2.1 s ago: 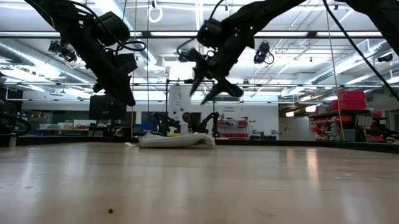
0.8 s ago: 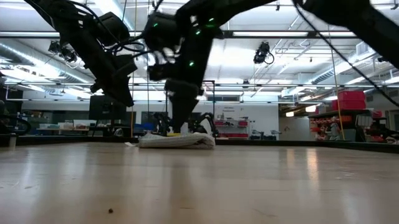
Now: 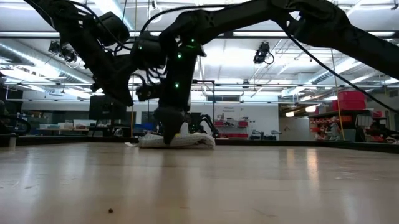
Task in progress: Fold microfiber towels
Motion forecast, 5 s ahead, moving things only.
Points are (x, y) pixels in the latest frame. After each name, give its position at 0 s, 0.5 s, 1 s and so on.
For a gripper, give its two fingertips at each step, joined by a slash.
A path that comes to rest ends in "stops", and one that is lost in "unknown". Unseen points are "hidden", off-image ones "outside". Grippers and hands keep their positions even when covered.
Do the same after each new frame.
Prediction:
white microfiber towel: (177, 141) (177, 141) (180, 141) (181, 140) (181, 141) (181, 139) (181, 134) (183, 132) (185, 132) (183, 134) (180, 133)
robot's left gripper: (131, 105)/(133, 105) (131, 105)/(133, 105) (132, 105)/(134, 104) (133, 104)/(135, 104) (133, 105)/(135, 104) (133, 105)/(135, 104) (133, 104)/(135, 104) (130, 106)/(132, 106) (129, 108)/(130, 108) (117, 124)/(118, 124) (137, 123)/(137, 125)
robot's right gripper: (168, 144)/(170, 137) (164, 146)/(166, 141) (167, 142)/(167, 142) (168, 141)/(168, 140) (168, 140)/(170, 137) (172, 134)/(172, 134) (176, 122)/(176, 122) (181, 116)/(181, 116) (184, 114)/(184, 114) (177, 118)/(177, 118) (173, 117)/(173, 117)

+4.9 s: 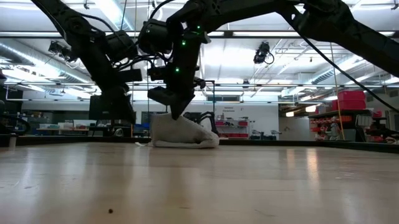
white microfiber towel: (181, 133) (178, 133) (175, 134) (175, 137) (175, 140) (175, 141) (177, 142) (182, 142) (185, 140) (188, 135) (190, 140)
robot's left gripper: (134, 120)/(133, 122) (139, 137)/(138, 138) (117, 133)/(119, 137) (134, 117)/(141, 112) (142, 124)/(151, 114) (130, 143)/(141, 133) (147, 140)/(157, 129) (151, 148)/(162, 137) (157, 141)/(158, 140) (174, 112)/(174, 112) (170, 134)/(170, 134)
robot's right gripper: (174, 118)/(174, 118) (174, 113)/(174, 113) (163, 122)/(166, 122) (158, 83)/(168, 90) (170, 46)/(173, 57) (173, 39)/(177, 53) (173, 36)/(175, 48) (172, 28)/(174, 41) (172, 26)/(174, 33) (172, 25)/(174, 35) (171, 24)/(173, 31)

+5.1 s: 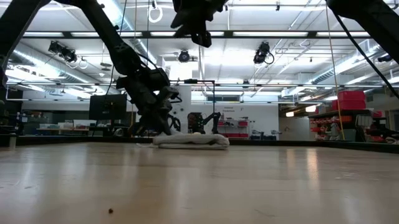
white microfiber towel: (191, 141) (190, 139) (190, 140) (190, 140) (189, 140) (189, 140) (187, 139) (188, 137) (189, 134) (188, 131) (185, 136)
robot's left gripper: (169, 135)/(170, 135) (167, 128)/(177, 115) (147, 130)/(157, 119) (144, 102)/(151, 90) (143, 90)/(150, 76) (157, 88)/(163, 73) (170, 115)/(171, 114) (166, 142)/(166, 142) (167, 149)/(167, 149) (168, 149)/(168, 149) (173, 144)/(173, 144)
robot's right gripper: (171, 29)/(174, 37) (176, 44)/(185, 57) (204, 75)/(214, 83) (220, 124)/(233, 132) (216, 133)/(230, 147) (208, 135)/(220, 148) (208, 136)/(219, 148) (208, 136)/(219, 148) (208, 132)/(209, 134) (199, 112)/(200, 113) (188, 124)/(189, 125)

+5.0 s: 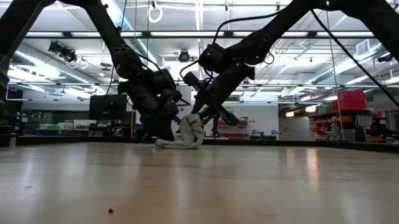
white microfiber towel: (185, 136) (184, 136) (182, 135) (170, 133) (168, 138) (138, 133) (121, 130) (159, 130) (197, 130) (226, 131) (215, 133)
robot's left gripper: (173, 144)/(173, 144) (175, 127)/(175, 127) (177, 117)/(177, 117) (168, 48)/(168, 48) (158, 30)/(158, 30) (153, 18)/(153, 18) (147, 13)/(147, 13) (140, 20)/(140, 20) (140, 23)/(140, 23) (139, 22)/(139, 22) (136, 27)/(136, 27)
robot's right gripper: (188, 124)/(189, 125) (191, 125)/(192, 126) (189, 123)/(190, 124) (181, 115)/(182, 116) (187, 131)/(188, 132) (160, 120)/(161, 121) (130, 116)/(131, 117) (178, 143)/(179, 144) (236, 133)/(237, 133) (238, 117)/(239, 117) (225, 139)/(226, 139)

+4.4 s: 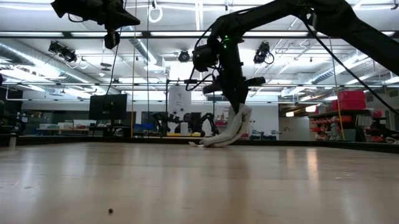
white microfiber towel: (228, 131) (217, 133) (207, 135) (196, 138) (190, 137) (185, 137) (182, 136) (191, 134) (201, 132) stops
robot's left gripper: (139, 22)/(139, 22) (137, 26)/(137, 26) (135, 29)/(135, 29) (134, 30)/(134, 30) (132, 33)/(132, 33) (132, 33)/(132, 33) (127, 52)/(127, 52) (152, 96)/(152, 96) (176, 120)/(176, 120) (181, 130)/(181, 130) (191, 142)/(191, 142)
robot's right gripper: (240, 115)/(241, 114) (233, 139)/(234, 139) (223, 134)/(224, 134) (204, 132)/(205, 132) (193, 128)/(194, 129) (175, 117)/(176, 118) (201, 127)/(202, 128) (210, 121)/(211, 121) (214, 120)/(215, 121) (213, 112)/(214, 112) (212, 113)/(213, 113)

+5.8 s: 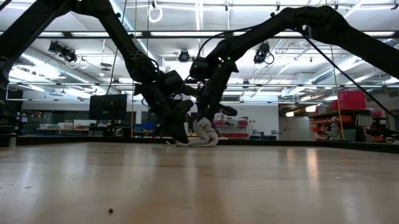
white microfiber towel: (200, 136) (200, 136) (199, 136) (198, 136) (198, 136) (198, 136) (194, 137) stops
robot's left gripper: (186, 144)/(186, 144) (184, 145)/(184, 145) (185, 144)/(185, 144) (185, 134)/(185, 134) (183, 108)/(183, 108) (180, 63)/(180, 63) (170, 41)/(170, 41) (166, 32)/(166, 32) stops
robot's right gripper: (197, 127)/(198, 127) (194, 125)/(203, 130) (190, 120)/(200, 126) (192, 106)/(202, 112) (207, 105)/(207, 105) (199, 117)/(199, 117) (187, 129)/(187, 129) (190, 112)/(190, 112) (194, 122)/(194, 122) (185, 131)/(185, 131) (191, 116)/(191, 116)

